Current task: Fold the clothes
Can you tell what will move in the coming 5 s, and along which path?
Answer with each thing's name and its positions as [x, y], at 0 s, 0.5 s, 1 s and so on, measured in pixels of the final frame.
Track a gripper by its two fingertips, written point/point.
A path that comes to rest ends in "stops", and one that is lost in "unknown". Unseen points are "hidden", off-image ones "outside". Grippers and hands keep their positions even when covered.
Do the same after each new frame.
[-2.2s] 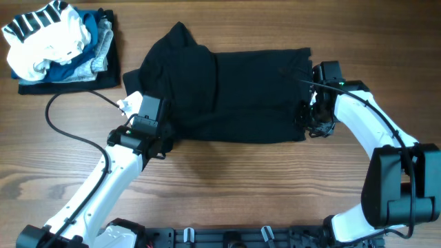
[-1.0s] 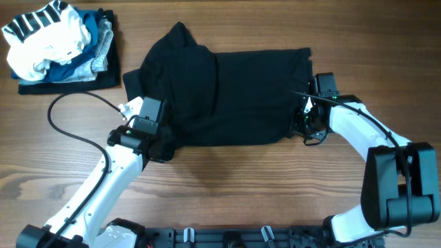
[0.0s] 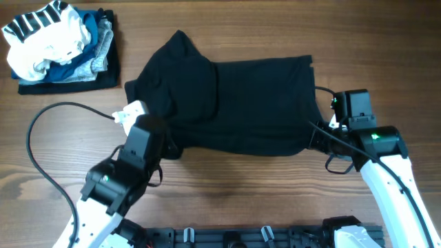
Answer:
robot's left gripper: [159, 129]/[159, 129] [165, 130]/[165, 130] [152, 124]/[152, 124] [156, 128]/[156, 128] [148, 119]/[148, 119] [146, 115]/[146, 115] [147, 118]/[148, 118] [148, 119]/[148, 119] [140, 123]/[155, 115] [147, 90]/[151, 88] [137, 96]/[165, 82]
robot's right gripper: [318, 139]/[318, 139] [320, 132]/[320, 132] [324, 126]/[324, 126] [317, 144]/[318, 144] [305, 137]/[305, 138] [305, 134]/[305, 135] [303, 142]/[303, 142] [301, 109]/[301, 109] [291, 92]/[317, 104] [290, 99]/[318, 111] [290, 99]/[319, 111]

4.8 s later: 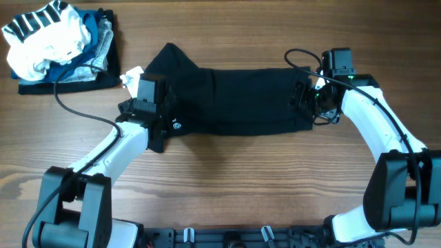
robot's left gripper: [134, 103]/[163, 88] [138, 85]/[168, 71] [140, 63]/[170, 51] [143, 60]/[169, 49] [153, 50]/[165, 46] [153, 53]/[175, 46] [154, 36]/[177, 28] outside outside outside/[172, 10] [148, 32]/[168, 44]
robot's right gripper: [290, 101]/[319, 113] [290, 98]/[318, 110] [289, 75]/[319, 81] [295, 54]/[327, 54] [311, 64]/[315, 64] [298, 73]/[312, 75] [299, 74]/[310, 75] [301, 38]/[323, 37] outside outside/[339, 0] [292, 34]/[321, 37]

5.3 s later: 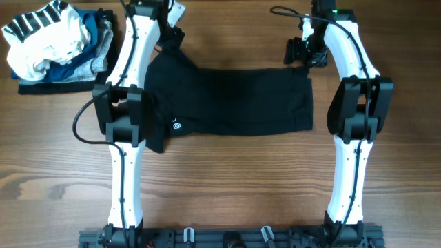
black shirt: [218, 101] [218, 101] [218, 100] [218, 96] [217, 85] [216, 82] [216, 83] [216, 86] [217, 89] [218, 93] [219, 94]
robot's left gripper: [157, 35]/[176, 45] [167, 34]/[171, 36] [166, 51]/[180, 57] [176, 49]/[176, 49] [175, 32]/[175, 32] [175, 33]/[175, 33] [176, 29]/[176, 29] [177, 41]/[177, 41] [175, 61]/[175, 61] [179, 106]/[192, 106] [160, 95]/[189, 93]
robot's right gripper: [286, 62]/[306, 64] [295, 64]/[295, 64] [295, 64]/[296, 64] [295, 64]/[295, 64] [298, 45]/[298, 45] [302, 47]/[302, 47] [306, 56]/[306, 56] [310, 55]/[311, 55] [304, 62]/[304, 62] [304, 62]/[304, 62] [294, 58]/[313, 61]

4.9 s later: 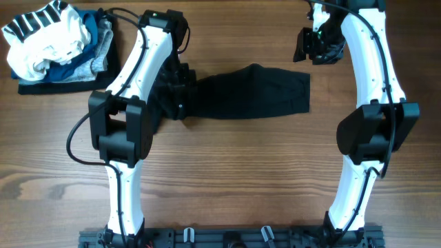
robot's left gripper: [158, 98]/[189, 95] [165, 87]/[165, 87] [147, 60]/[147, 60] [138, 66]/[168, 56] [156, 56]/[187, 48] [164, 60]/[196, 54] [163, 63]/[196, 57] stops
robot's right gripper: [295, 60]/[312, 62] [298, 58]/[310, 60] [298, 59]/[309, 60] [288, 54]/[315, 58] [280, 82]/[308, 88] [308, 76]/[332, 90] [282, 65]/[295, 82] [310, 76]/[321, 97] [281, 75]/[291, 95] [286, 91]/[286, 91] [283, 83]/[284, 83]

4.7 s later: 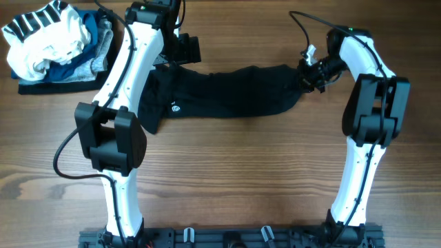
black shirt: [214, 94] [211, 93] [205, 94] [198, 95] [195, 95] [196, 95] [196, 95] [195, 95] [182, 95] stops
robot's left gripper: [163, 64]/[195, 60] [159, 64]/[192, 58] [148, 64]/[180, 57] [123, 56]/[150, 39] [124, 56]/[151, 39] [133, 57]/[161, 41] [134, 58]/[162, 42] [134, 60]/[162, 44] [134, 63]/[162, 47] stops
robot's right gripper: [286, 89]/[287, 90] [284, 80]/[285, 80] [253, 95]/[253, 95] [245, 98]/[245, 98] [233, 106]/[237, 105] [237, 98]/[250, 94] [253, 101]/[256, 100] [240, 93]/[241, 93] [201, 96]/[202, 96] [220, 87]/[221, 87] [218, 83]/[219, 83]

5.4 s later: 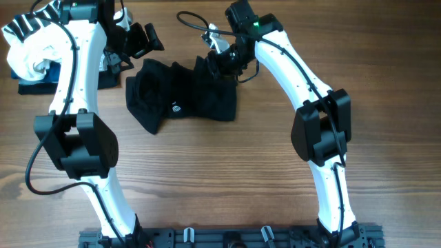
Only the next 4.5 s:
black shirt: [182, 93] [182, 94] [182, 94] [185, 94] [190, 93] [193, 90] [196, 87] [205, 94] [210, 99] [210, 97]
robot's left gripper: [134, 65]/[162, 49] [131, 70]/[160, 54] [135, 80]/[153, 65] [126, 97]/[141, 77] [161, 82]/[161, 82] [167, 78]/[167, 77] [166, 70]/[166, 69] [195, 82]/[196, 82] [204, 96]/[234, 97] [207, 67]/[239, 73]
robot's right gripper: [198, 81]/[204, 80] [207, 72]/[229, 74] [270, 46]/[288, 59] [268, 47]/[286, 61] [268, 48]/[286, 62] [268, 50]/[286, 64] [268, 53]/[286, 67] [265, 60]/[284, 73] [264, 62]/[284, 74] [255, 65]/[275, 76]

